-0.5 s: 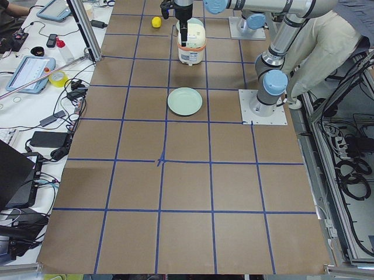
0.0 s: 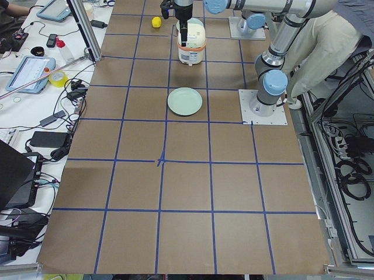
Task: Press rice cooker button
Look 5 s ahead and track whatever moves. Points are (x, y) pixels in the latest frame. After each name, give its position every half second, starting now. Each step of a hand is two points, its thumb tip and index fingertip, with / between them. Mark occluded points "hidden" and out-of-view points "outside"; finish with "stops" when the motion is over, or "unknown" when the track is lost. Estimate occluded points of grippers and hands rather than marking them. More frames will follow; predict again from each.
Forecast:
white rice paddle: hidden hidden hidden hidden hidden (360, 30) (331, 39) (323, 61) (335, 94) hidden hidden
human hand on the left: outside outside outside outside outside (361, 24)/(358, 29) (334, 27)/(334, 31) (331, 47)/(332, 51) (347, 80)/(348, 84) outside outside
human hand on the right: outside outside outside outside outside outside (329, 24)/(330, 27) (335, 45)/(333, 50) (348, 79)/(345, 86) outside outside

